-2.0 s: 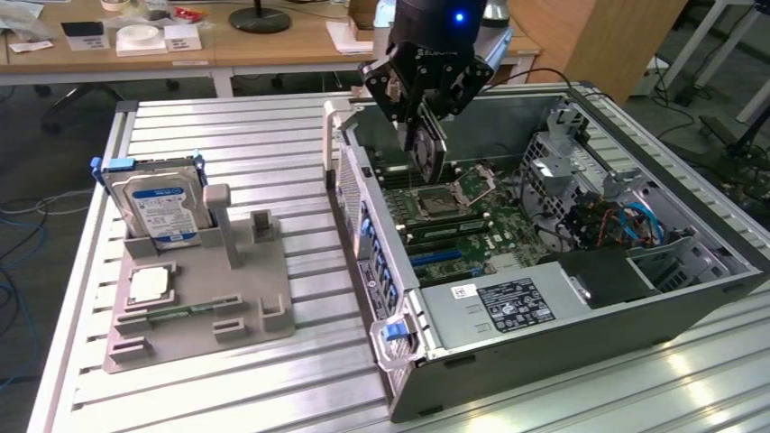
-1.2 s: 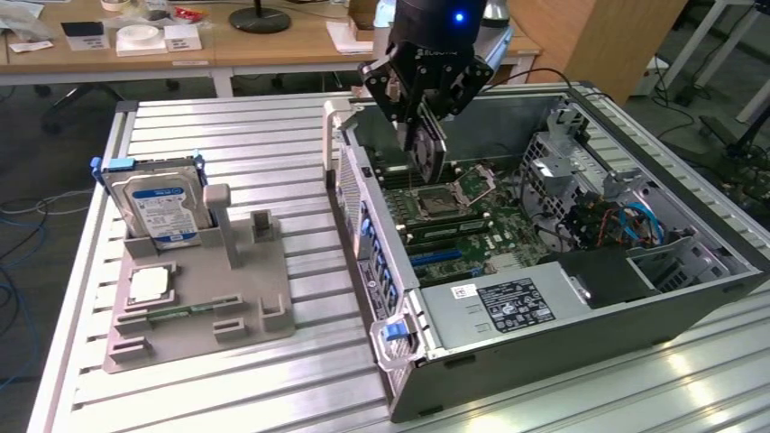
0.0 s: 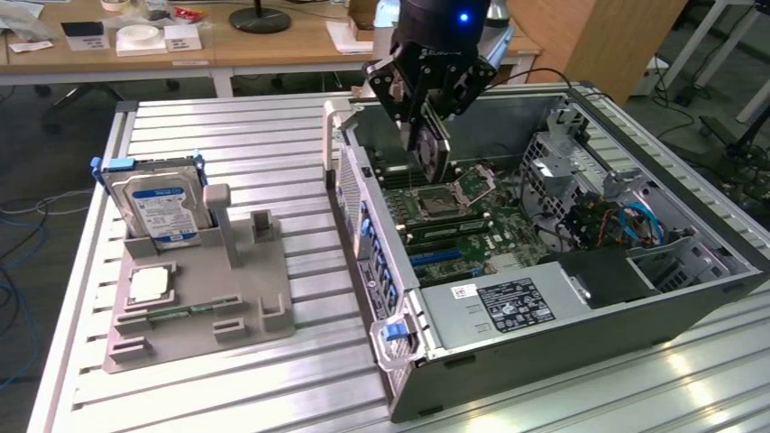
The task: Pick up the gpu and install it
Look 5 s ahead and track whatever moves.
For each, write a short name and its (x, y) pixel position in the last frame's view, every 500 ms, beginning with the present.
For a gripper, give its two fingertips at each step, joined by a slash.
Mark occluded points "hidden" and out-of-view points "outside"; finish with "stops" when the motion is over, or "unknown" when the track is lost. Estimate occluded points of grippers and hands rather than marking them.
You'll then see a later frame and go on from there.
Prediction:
graphics card: (419, 132) (429, 131) (440, 130) (450, 129) (464, 128) (478, 128) (491, 127) (496, 126) (504, 125) (513, 124) (522, 123)
gripper: (426, 143)/(411, 145) (436, 142)/(421, 144) (445, 141)/(430, 143) (455, 140)/(440, 142) (465, 139)/(451, 141) (477, 138)/(463, 140) (488, 137)/(475, 138) (493, 137)/(480, 138) (502, 136)/(488, 137) (511, 135)/(498, 136) (521, 134)/(508, 135)

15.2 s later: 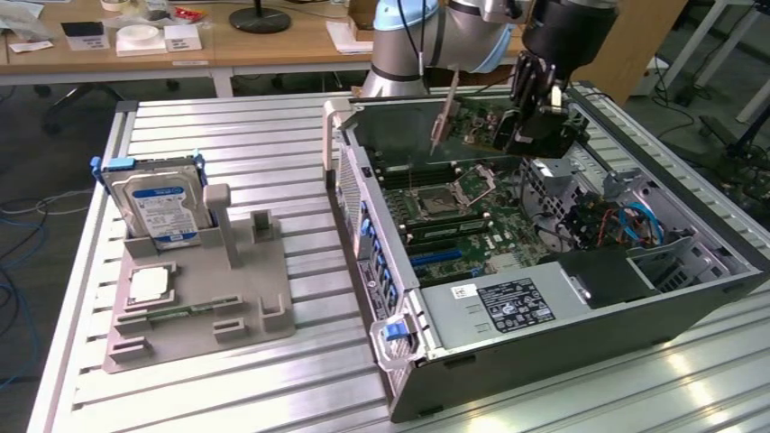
graphics card: (507, 126) (504, 130) (502, 135) (502, 140) (503, 144) (493, 149) (484, 155) (473, 162) (468, 169) (465, 176) (462, 183)
gripper: (511, 143)/(513, 152) (509, 146)/(513, 156) (507, 151)/(511, 160) (511, 152)/(515, 162) (510, 154)/(515, 164) (500, 160)/(506, 169) (493, 165)/(499, 175) (482, 171)/(488, 181) (475, 179)/(481, 189) (477, 189)/(483, 199) (474, 193)/(480, 203)

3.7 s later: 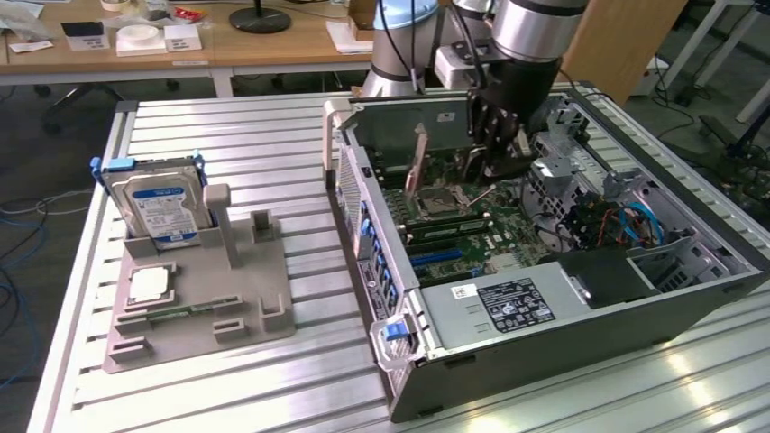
graphics card: (469, 165) (466, 172) (464, 179) (461, 185) (458, 192) (456, 196) (454, 199) (452, 202) (451, 206) (449, 210) (447, 213)
gripper: (477, 174)/(483, 184) (476, 184)/(481, 194) (477, 191)/(483, 201) (472, 194)/(477, 205) (468, 199)/(474, 210) (466, 205)/(472, 215) (465, 208)/(470, 218) (463, 208)/(468, 219) (461, 212)/(466, 223) (456, 217)/(461, 227) (454, 221)/(459, 232)

